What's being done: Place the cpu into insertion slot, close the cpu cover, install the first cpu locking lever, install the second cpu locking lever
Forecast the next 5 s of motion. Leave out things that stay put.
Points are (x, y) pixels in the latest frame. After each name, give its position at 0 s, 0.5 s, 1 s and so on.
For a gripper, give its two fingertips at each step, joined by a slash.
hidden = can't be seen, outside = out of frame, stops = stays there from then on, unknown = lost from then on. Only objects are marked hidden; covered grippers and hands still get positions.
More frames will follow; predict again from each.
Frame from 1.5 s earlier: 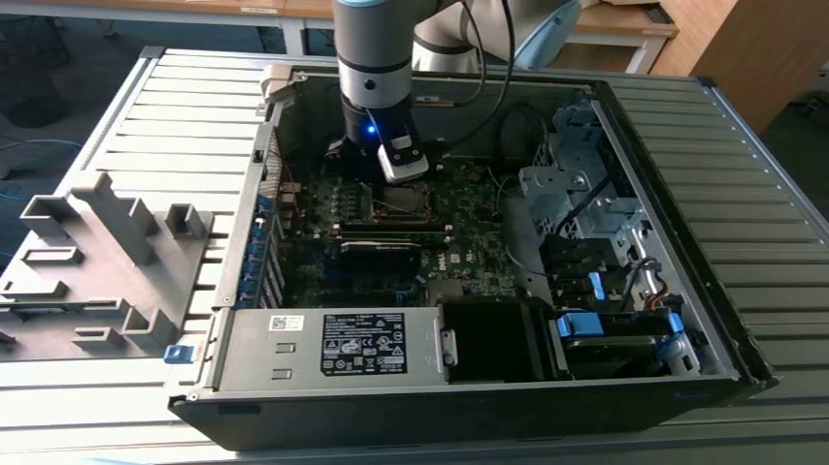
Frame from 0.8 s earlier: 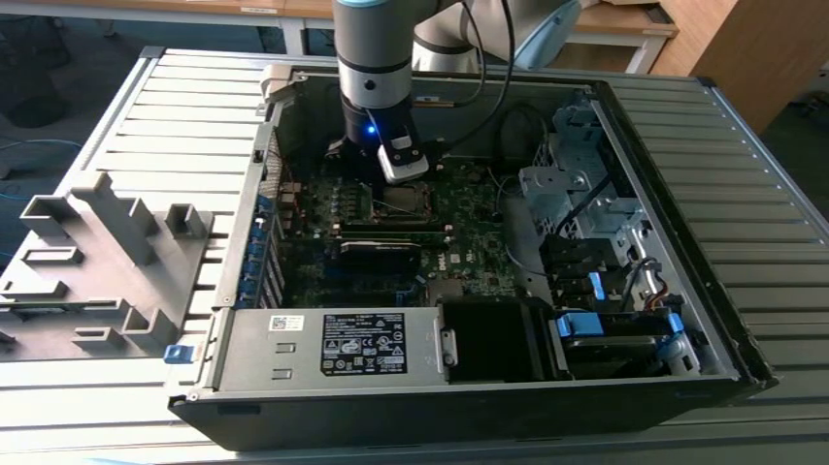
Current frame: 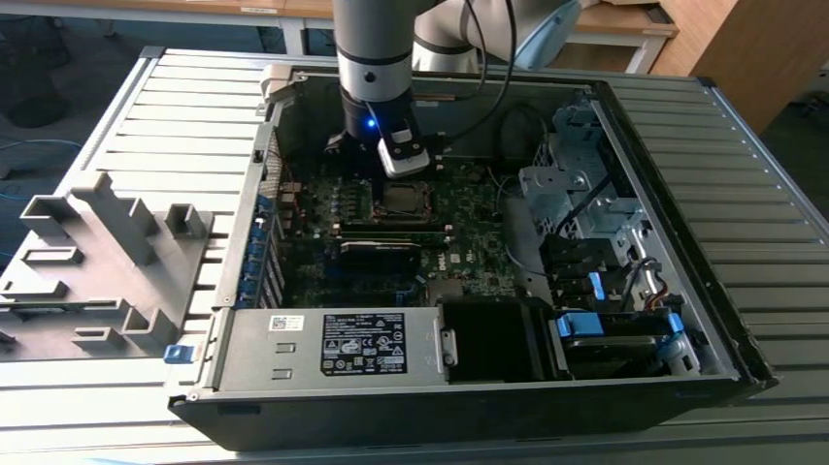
gripper: (384, 199)/(384, 199) (384, 194)/(384, 194) (386, 192)/(385, 192) (398, 192)/(397, 192) (403, 192)/(403, 191) (404, 190)/(403, 190) (408, 189)/(408, 189) stops

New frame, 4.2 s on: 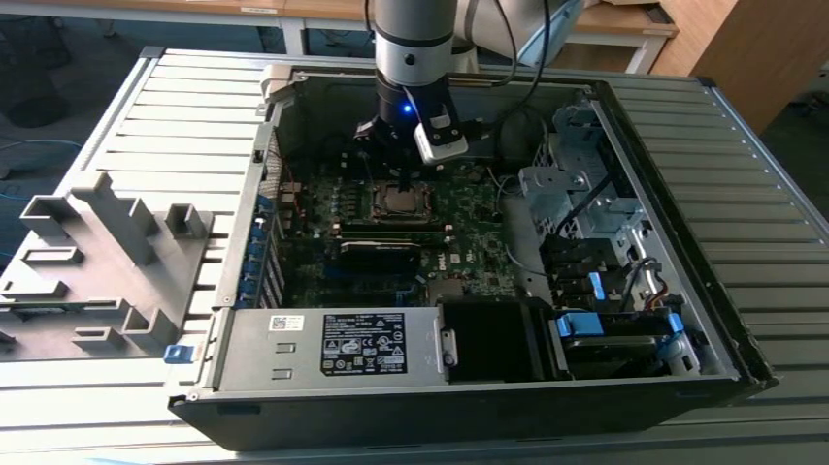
gripper: (409, 189)/(409, 189) (409, 188)/(409, 187) (410, 184)/(409, 184) (410, 182)/(409, 182) (406, 182)/(406, 182) (395, 183)/(395, 183) (387, 183)/(387, 183) (385, 183)/(385, 183) (385, 180)/(385, 180) (378, 181)/(378, 180) (367, 181)/(367, 181)

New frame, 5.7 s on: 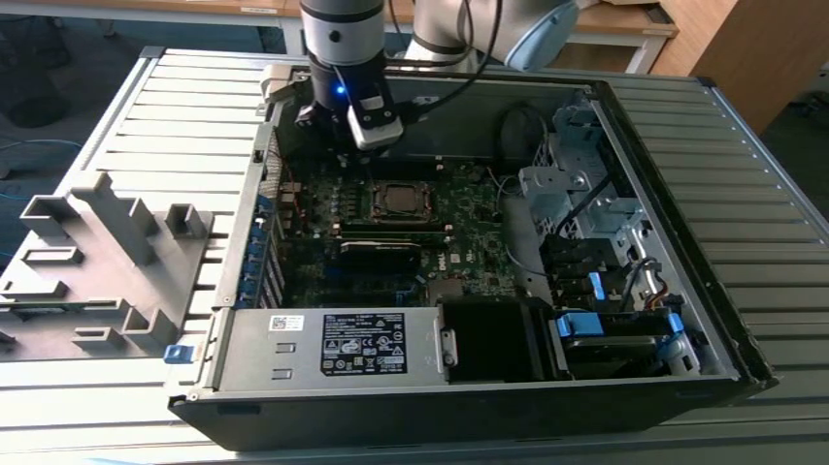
metal CPU locking lever: (368, 167) (368, 167) (368, 167) (368, 167) (368, 167) (368, 167) (371, 166) (377, 166) (392, 170) stops
gripper: (362, 179)/(362, 179) (360, 173)/(360, 173) (357, 168)/(357, 168) (357, 164)/(356, 164) (357, 162)/(356, 161) (357, 156)/(356, 156) (362, 156)/(361, 156) (373, 156)/(373, 156) (384, 156)/(384, 156) (385, 159)/(384, 159) (385, 165)/(385, 165)

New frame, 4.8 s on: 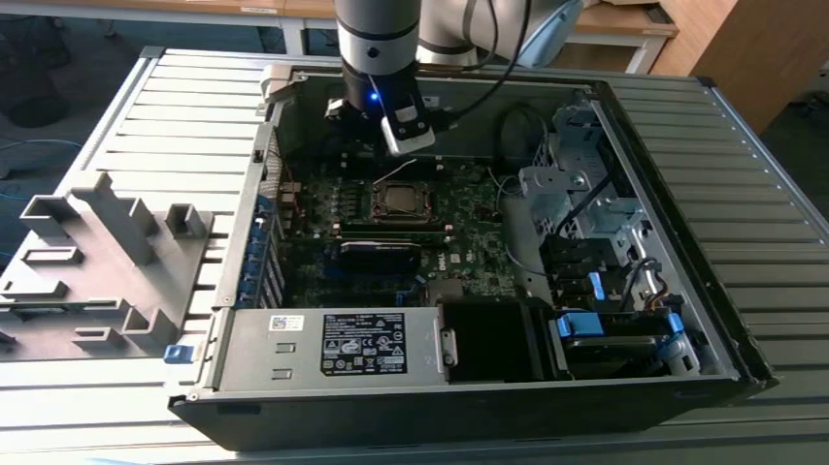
gripper: (385, 164)/(384, 164) (386, 167)/(385, 167) (387, 170)/(387, 170) (387, 171)/(387, 171) (388, 172)/(388, 172) (390, 170)/(389, 170) (395, 171)/(395, 171) (396, 171)/(396, 171) (404, 172)/(403, 172) stops

